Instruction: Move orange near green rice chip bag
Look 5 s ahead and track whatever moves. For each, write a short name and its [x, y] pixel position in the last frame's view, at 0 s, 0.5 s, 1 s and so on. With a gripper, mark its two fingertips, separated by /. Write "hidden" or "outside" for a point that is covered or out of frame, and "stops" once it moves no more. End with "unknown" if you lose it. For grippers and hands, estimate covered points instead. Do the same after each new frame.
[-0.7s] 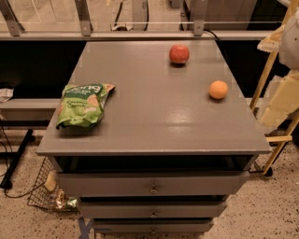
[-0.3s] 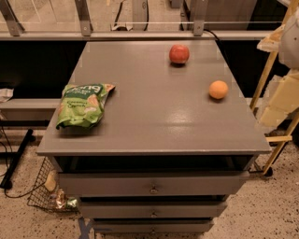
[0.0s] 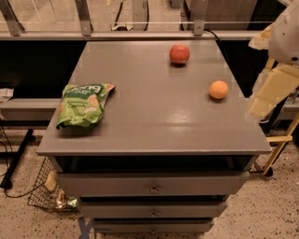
orange: [218, 90] [218, 90] [218, 90] [218, 90] [218, 90] [218, 90] [218, 90] [217, 90] [216, 86] [210, 85] [194, 89]
robot gripper: [250, 119]/[250, 104] [233, 108]/[234, 95] [226, 103]/[228, 92] [225, 102]/[226, 92] [224, 98]/[225, 89] [216, 101]/[218, 91] [213, 100]/[215, 90] [212, 98]/[213, 88] [211, 95]/[212, 84] [205, 93]/[207, 83] [191, 98]/[192, 87]

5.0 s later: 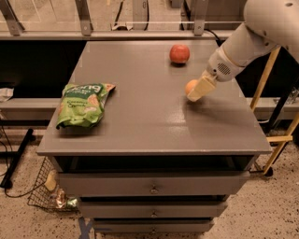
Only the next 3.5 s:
orange: [194, 89] [155, 100] [121, 107] [113, 109] [110, 111] [110, 111] [112, 112] [113, 112]
robot gripper: [191, 98]/[192, 87] [154, 111]/[156, 98] [122, 118]/[124, 105] [115, 120]/[116, 107] [112, 121]/[113, 108] [114, 121]/[115, 108] [124, 122]/[124, 108] [134, 122]/[133, 108]

